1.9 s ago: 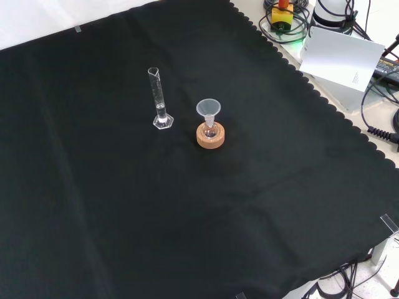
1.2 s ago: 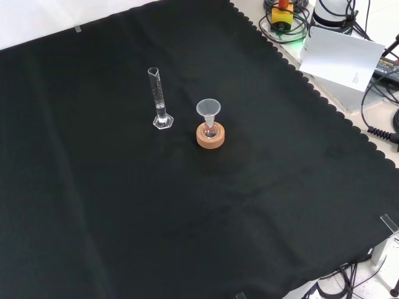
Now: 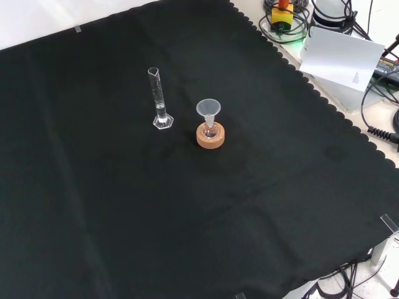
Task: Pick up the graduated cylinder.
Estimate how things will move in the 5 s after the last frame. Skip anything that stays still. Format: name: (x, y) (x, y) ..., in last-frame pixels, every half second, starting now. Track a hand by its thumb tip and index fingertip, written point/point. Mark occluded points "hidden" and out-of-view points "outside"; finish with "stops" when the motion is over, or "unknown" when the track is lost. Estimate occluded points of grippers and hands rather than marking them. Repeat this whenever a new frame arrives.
white five-fingered robot hand: outside (165, 23)/(128, 17) (162, 31)/(124, 25) (162, 49)/(126, 45) (165, 65)/(131, 61) (166, 72)/(132, 69) (167, 79)/(132, 76) (169, 83)/(134, 81) (172, 85)/(137, 85) (173, 89)/(138, 89) (172, 93)/(139, 93)

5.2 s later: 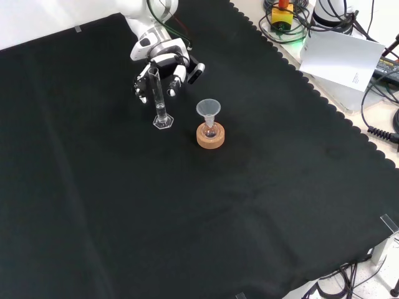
glass graduated cylinder: (159, 100) (159, 100) (159, 100) (159, 100) (159, 100) (159, 100) (158, 99) (159, 100) (158, 99) (156, 92) (156, 80)
white five-fingered robot hand: (171, 94)/(139, 95) (173, 98)/(141, 99) (171, 99)/(141, 100) (171, 99)/(142, 101) (170, 100)/(143, 102) (167, 100)/(144, 101) (167, 100)/(144, 101) (167, 102)/(145, 103) (166, 102)/(148, 103) (164, 97)/(147, 96) (165, 88)/(147, 86)

